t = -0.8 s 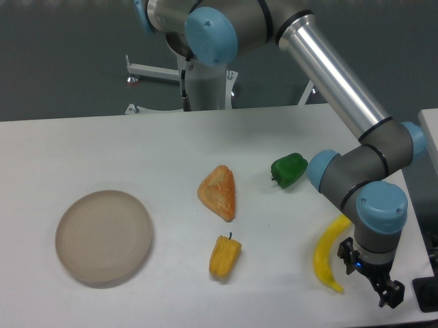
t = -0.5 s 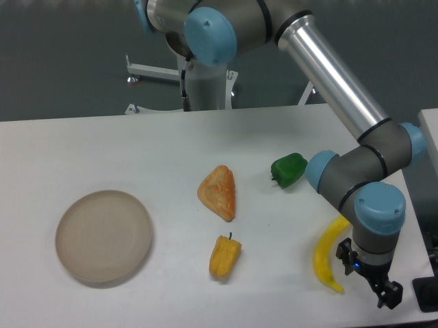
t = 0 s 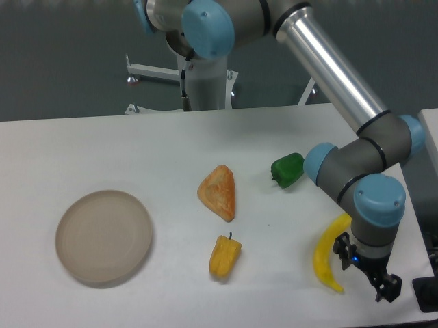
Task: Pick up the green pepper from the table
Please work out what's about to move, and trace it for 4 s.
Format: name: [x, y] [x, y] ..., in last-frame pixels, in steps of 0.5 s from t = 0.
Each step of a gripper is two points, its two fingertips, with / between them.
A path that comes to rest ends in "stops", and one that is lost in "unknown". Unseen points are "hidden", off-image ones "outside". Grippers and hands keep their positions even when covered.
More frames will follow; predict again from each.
green pepper: [289, 170] [289, 170] [289, 170] [289, 170] [289, 170] [289, 170] [289, 170] [297, 172] [304, 173]
gripper: [378, 298]/[347, 269] [375, 258]/[344, 231] [367, 207]/[336, 184] [338, 178]/[309, 155] [321, 162]/[294, 141] [312, 169]/[285, 147] [304, 170]/[279, 148] [301, 168]/[290, 160] [317, 171]/[307, 164]

